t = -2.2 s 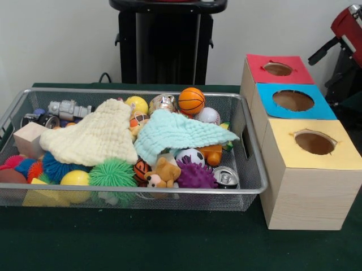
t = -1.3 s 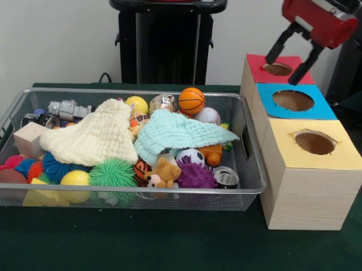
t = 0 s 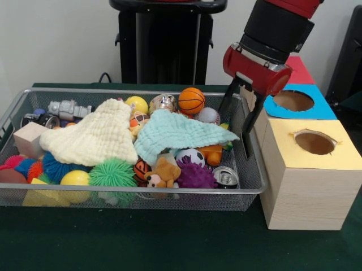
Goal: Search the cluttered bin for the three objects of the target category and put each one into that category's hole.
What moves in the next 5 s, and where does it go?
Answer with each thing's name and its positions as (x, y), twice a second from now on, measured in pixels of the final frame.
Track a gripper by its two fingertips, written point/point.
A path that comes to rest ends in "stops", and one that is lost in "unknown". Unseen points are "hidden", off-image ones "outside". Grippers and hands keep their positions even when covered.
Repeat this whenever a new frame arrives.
mint green cloth: (176, 134) (176, 134) (176, 134) (176, 134) (177, 134) (171, 133) (155, 131) (133, 122) (124, 117) (149, 127) (165, 132)
pale yellow cloth: (95, 137) (95, 137) (95, 137) (95, 137) (95, 137) (93, 137) (88, 138) (81, 139) (79, 140) (81, 140) (83, 140)
yellow plush duck: (130, 133) (130, 133) (130, 133) (130, 133) (130, 133) (126, 133) (122, 133) hidden hidden (107, 137) (107, 137)
gripper: (239, 125)/(221, 113) (234, 129)/(216, 117) (216, 131)/(200, 119) (201, 138)/(186, 126) (193, 139)/(179, 127) (179, 142)/(166, 130) (153, 142)/(141, 130) (129, 125)/(115, 113) (105, 107)/(89, 95) (77, 127)/(59, 115) (60, 144)/(41, 132)

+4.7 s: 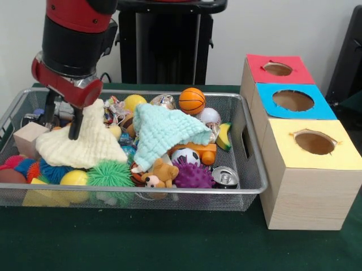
mint green cloth: (165, 132) (165, 132) (165, 132) (165, 132) (164, 132) (164, 132) (164, 133) (169, 136) (174, 132) (179, 123) (177, 129)
brown plush animal: (160, 177) (160, 177) (160, 177) (160, 177) (160, 177) (160, 177) (160, 177) (162, 177) (163, 177) (162, 184) (162, 186)
gripper: (64, 136)/(45, 124) (67, 146)/(47, 134) (120, 150)/(98, 140) (175, 143)/(153, 134) (172, 131)/(153, 123) (157, 120)/(138, 111) (145, 145)/(127, 137) (154, 170)/(136, 162) (170, 164)/(154, 155) (222, 137)/(206, 126) (225, 134)/(211, 122)

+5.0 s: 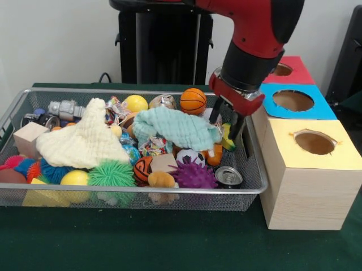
mint green cloth: (177, 129) (171, 133) (173, 136) (173, 136) (173, 136) (170, 137) stops
pale yellow cloth: (84, 140) (84, 140) (84, 140) (84, 140) (84, 140) (79, 139) (69, 140) (50, 141) (51, 140) (55, 139) (55, 139)
gripper: (225, 134)/(211, 122) (187, 140)/(174, 127) (149, 138)/(135, 125) (132, 141)/(118, 128) (119, 156)/(105, 144) (112, 154)/(99, 143) (94, 153)/(81, 142) (62, 152)/(48, 141) (42, 145)/(26, 134) (62, 122)/(43, 109) (100, 113)/(79, 100)

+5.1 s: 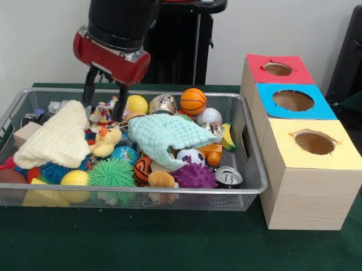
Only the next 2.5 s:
yellow plush duck: (105, 142) (105, 142) (105, 142) (103, 142) (97, 143) (90, 151)
crumpled multicolored wrapper: (109, 113) (109, 113) (109, 113) (108, 115) (101, 117) (92, 120)
gripper: (108, 118)/(86, 106) (124, 143)/(102, 133) (134, 137)/(115, 128) (120, 128)/(103, 118) (94, 133)/(79, 122) (83, 145)/(67, 134)

